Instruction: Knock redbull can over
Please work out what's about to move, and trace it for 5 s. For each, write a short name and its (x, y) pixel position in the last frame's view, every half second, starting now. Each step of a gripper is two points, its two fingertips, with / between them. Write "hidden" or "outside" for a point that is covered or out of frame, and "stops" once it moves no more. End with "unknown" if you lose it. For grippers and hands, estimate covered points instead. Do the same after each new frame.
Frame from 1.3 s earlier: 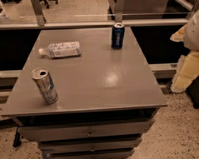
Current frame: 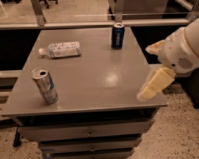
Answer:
silver Red Bull can: (45, 86) (45, 86) (45, 86) (45, 86) (45, 86) (45, 86) (45, 86) (45, 86) (44, 83) (45, 79) (49, 74)
robot gripper: (139, 98)/(146, 49) (104, 109)/(116, 59) (88, 113)/(101, 61) (81, 113)/(95, 60) (71, 112)/(87, 62) (59, 110)/(77, 63) (49, 105)/(69, 62) (39, 101)/(63, 62) (34, 94)/(60, 60) (33, 86)/(60, 54) (39, 76)/(66, 45)

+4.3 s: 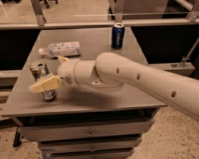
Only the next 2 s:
silver Red Bull can: (43, 81) (48, 75) (52, 70) stops
robot gripper: (31, 89)/(58, 57) (37, 79)/(64, 48) (43, 69)/(69, 39) (57, 78)/(83, 43) (76, 88)/(98, 47)

